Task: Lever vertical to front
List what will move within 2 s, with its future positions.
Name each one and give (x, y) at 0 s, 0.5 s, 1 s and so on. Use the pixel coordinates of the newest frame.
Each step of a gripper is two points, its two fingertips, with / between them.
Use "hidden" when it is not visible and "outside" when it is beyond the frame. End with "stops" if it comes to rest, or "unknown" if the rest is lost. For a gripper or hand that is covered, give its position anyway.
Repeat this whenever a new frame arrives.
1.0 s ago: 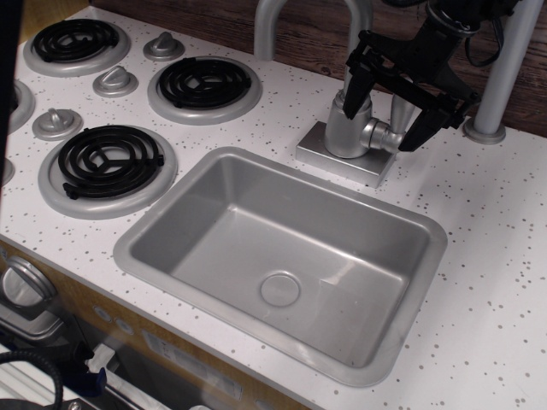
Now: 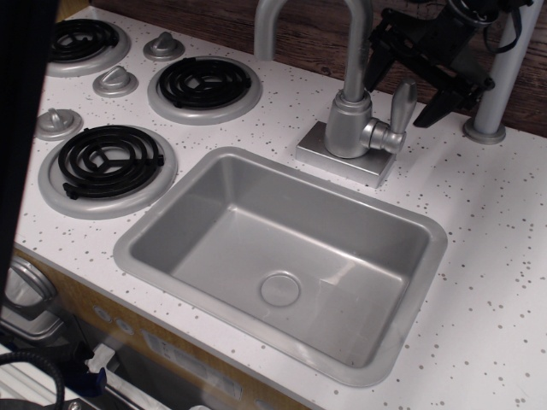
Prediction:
silver faucet lever: (400, 116) (400, 117) (399, 118) (393, 130) (383, 155)
black robot gripper: (368, 91)/(417, 126) (379, 90)/(418, 118) (387, 98)/(411, 114) (375, 124)/(402, 138) (360, 173)/(385, 183)

